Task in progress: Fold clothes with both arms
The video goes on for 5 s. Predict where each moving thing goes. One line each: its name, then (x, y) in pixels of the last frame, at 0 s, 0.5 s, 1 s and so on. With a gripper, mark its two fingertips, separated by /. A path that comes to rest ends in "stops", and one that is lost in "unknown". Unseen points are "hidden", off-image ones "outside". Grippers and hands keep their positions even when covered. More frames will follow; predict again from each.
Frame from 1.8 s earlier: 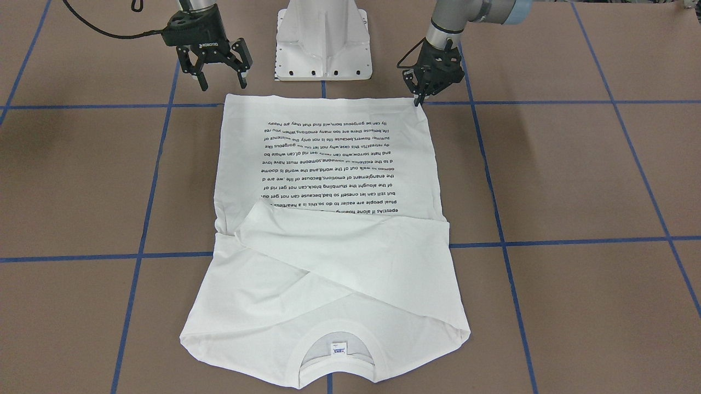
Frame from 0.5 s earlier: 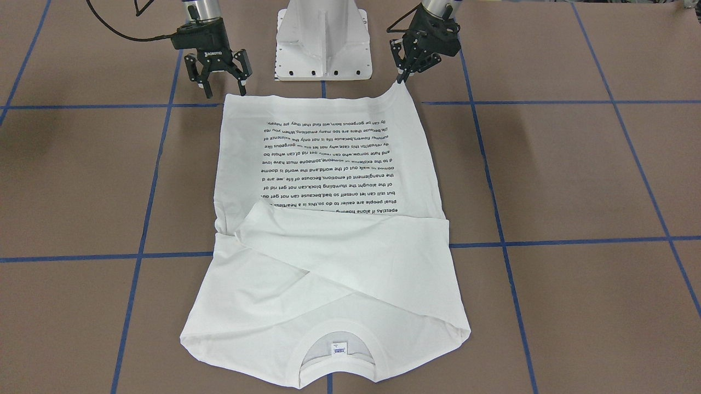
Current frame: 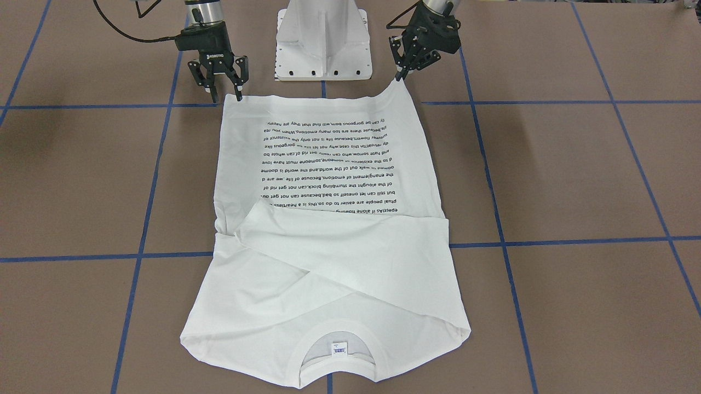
white printed T-shirt: (329, 240) (329, 240) (329, 240) (329, 240) (328, 230) (328, 208) (328, 186) (330, 209) (332, 232) (334, 255) (334, 255)
robot's left gripper: (399, 81)/(398, 81) (398, 80)/(397, 80) (398, 80)/(397, 79) (398, 79)/(397, 78) (398, 76)/(397, 76) (399, 56)/(398, 56) (413, 22)/(412, 21) (437, 81)/(436, 81) (471, 161)/(470, 161) (465, 251)/(464, 251) (460, 275)/(459, 275)
robot's right gripper: (240, 102)/(218, 103) (238, 104)/(216, 105) (239, 102)/(220, 103) (238, 101)/(222, 102) (232, 102)/(230, 102) (223, 75)/(222, 76) (200, 45)/(199, 45) (178, 73)/(177, 73) (173, 169)/(172, 168) (196, 254)/(195, 254) (204, 283)/(203, 282)

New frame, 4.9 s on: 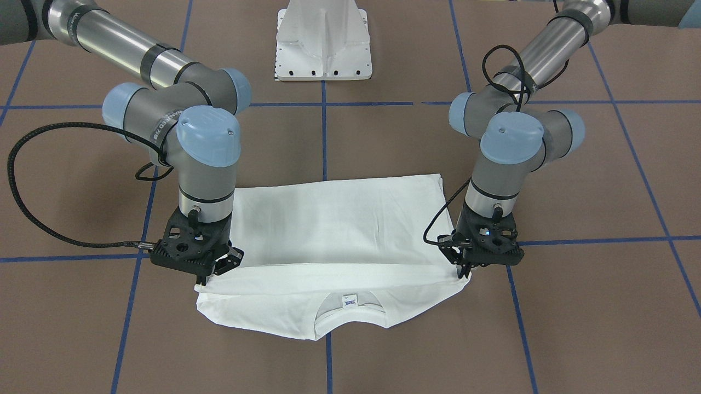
white printed T-shirt: (334, 255) (334, 255) (334, 255) (334, 255) (334, 255) (334, 255) (340, 254) (346, 253) (362, 259) (394, 275) (419, 289)
robot's left gripper: (463, 275)/(462, 275) (453, 270)/(452, 270) (473, 232)/(445, 226) (456, 188)/(421, 179) (445, 184)/(417, 177) (445, 184)/(419, 179) (435, 184)/(424, 181) (436, 183)/(435, 183) (499, 218)/(498, 218) (542, 302)/(541, 302) (554, 353)/(552, 353)
robot's right gripper: (203, 281)/(202, 281) (221, 284)/(202, 280) (240, 271)/(194, 263) (244, 260)/(197, 253) (245, 259)/(199, 252) (246, 258)/(200, 251) (247, 256)/(201, 250) (248, 256)/(202, 249) (251, 253)/(204, 247) (259, 248)/(214, 242) (275, 238)/(230, 233)

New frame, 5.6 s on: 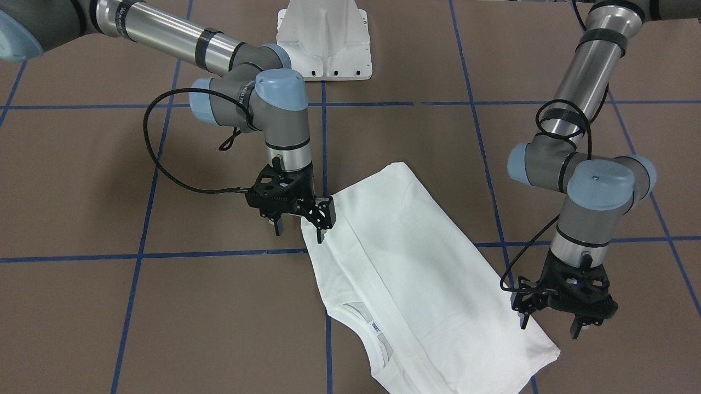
white printed T-shirt: (419, 289) (419, 289) (419, 289) (413, 286) (389, 277) (366, 267) (350, 253) (342, 236) stops
robot's left gripper: (569, 336)/(526, 327) (571, 332)/(521, 322) (567, 330)/(518, 321) (567, 330)/(518, 321) (565, 330)/(517, 320) (565, 327)/(516, 318) (565, 324)/(517, 315) (564, 324)/(516, 314) (561, 323)/(513, 313) (557, 316)/(510, 305) (557, 313)/(510, 302)
robot's right gripper: (318, 241)/(280, 234) (329, 242)/(300, 237) (322, 241)/(297, 236) (311, 241)/(306, 240) (304, 237)/(302, 237) (260, 210)/(258, 210) (274, 152)/(273, 151) (284, 130)/(278, 129) (303, 150)/(269, 145) (328, 211)/(287, 200) (331, 272)/(290, 260)

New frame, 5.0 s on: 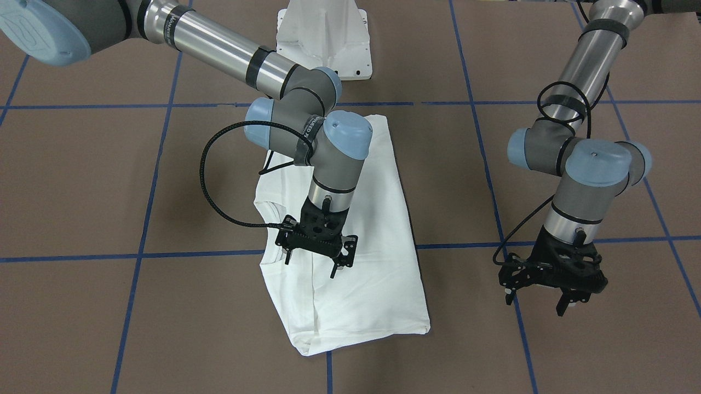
robot's right gripper: (331, 274)/(290, 262) (319, 282)/(279, 269) (315, 281)/(276, 269) (310, 283)/(271, 271) (300, 282)/(260, 274) (261, 268)/(219, 262) (252, 266)/(208, 260) (301, 250)/(259, 242) (314, 255)/(275, 248) (309, 254)/(270, 247) (299, 255)/(260, 248)

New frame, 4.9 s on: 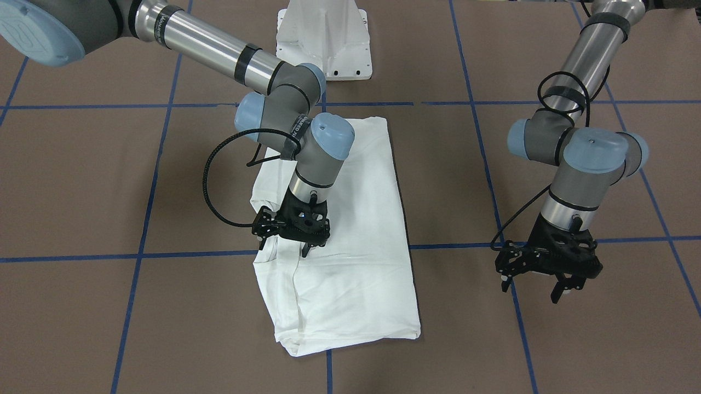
robot's left gripper: (551, 300)/(505, 289) (549, 300)/(504, 289) (548, 299)/(503, 288) (547, 299)/(502, 288) (547, 299)/(502, 288) (547, 299)/(502, 288) (547, 299)/(501, 288) (546, 298)/(501, 287) (546, 298)/(501, 287) (546, 298)/(501, 287) (530, 287)/(486, 274)
robot's right gripper: (300, 255)/(262, 248) (294, 258)/(255, 251) (291, 258)/(251, 252) (263, 251)/(223, 245) (211, 243)/(169, 238) (249, 214)/(206, 209) (300, 172)/(262, 165) (304, 155)/(268, 148) (288, 150)/(253, 140) (252, 139)/(215, 129) (247, 132)/(206, 125)

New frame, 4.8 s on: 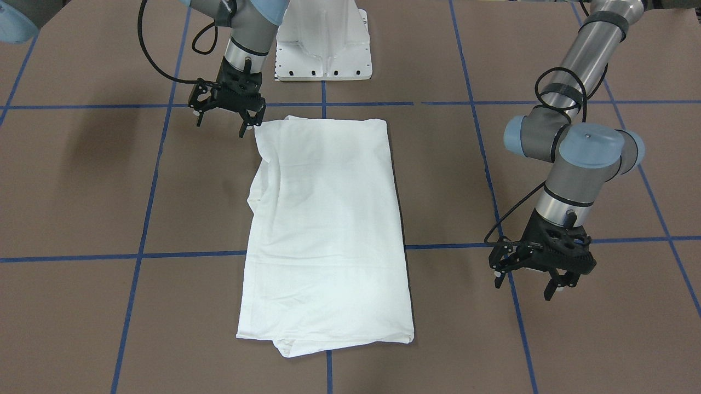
robot's left gripper: (544, 297)/(498, 285) (515, 254)/(473, 240) (453, 166)/(416, 151) (408, 135)/(375, 127) (393, 127)/(366, 124) (389, 127)/(366, 125) (390, 129)/(367, 127) (388, 129)/(367, 127) (381, 129)/(368, 128) (374, 129)/(373, 129) (373, 128)/(373, 128)
robot's right gripper: (240, 136)/(201, 126) (252, 123)/(211, 120) (241, 113)/(203, 118) (231, 107)/(200, 111) (233, 107)/(202, 111) (233, 108)/(203, 112) (233, 109)/(203, 113) (233, 109)/(203, 113) (233, 110)/(203, 113) (253, 114)/(224, 117) (285, 127)/(260, 121)

